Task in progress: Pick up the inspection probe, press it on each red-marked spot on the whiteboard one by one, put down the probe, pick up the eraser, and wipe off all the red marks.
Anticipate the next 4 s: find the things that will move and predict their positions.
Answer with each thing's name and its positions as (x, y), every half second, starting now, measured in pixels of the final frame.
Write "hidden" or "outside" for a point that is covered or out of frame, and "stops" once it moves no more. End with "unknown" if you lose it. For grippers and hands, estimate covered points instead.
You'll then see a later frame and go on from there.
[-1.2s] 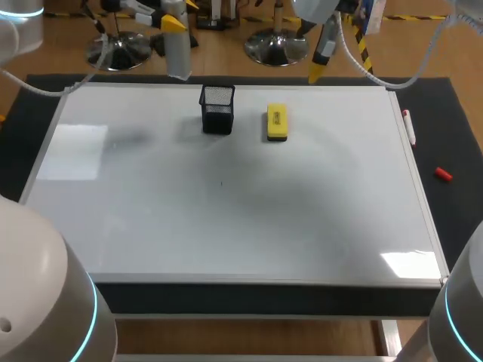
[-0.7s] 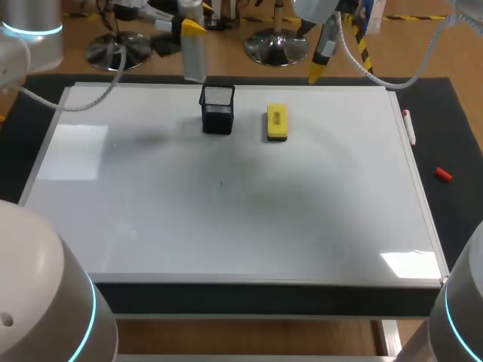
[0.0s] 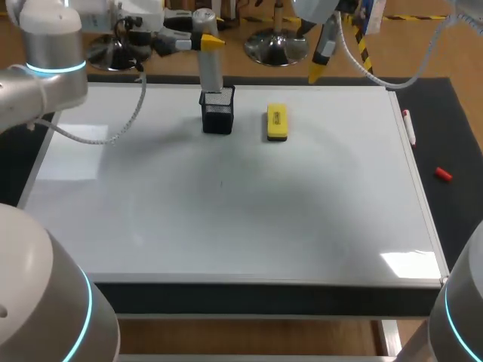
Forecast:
gray cylindrical inspection probe: (208, 51) (211, 57) (214, 64) (215, 70) (216, 76) (216, 83) (217, 89) stops
robot's left gripper: (218, 30) (223, 38) (224, 43) (226, 49) (228, 61) (227, 66) (227, 70) (226, 71) (217, 68)

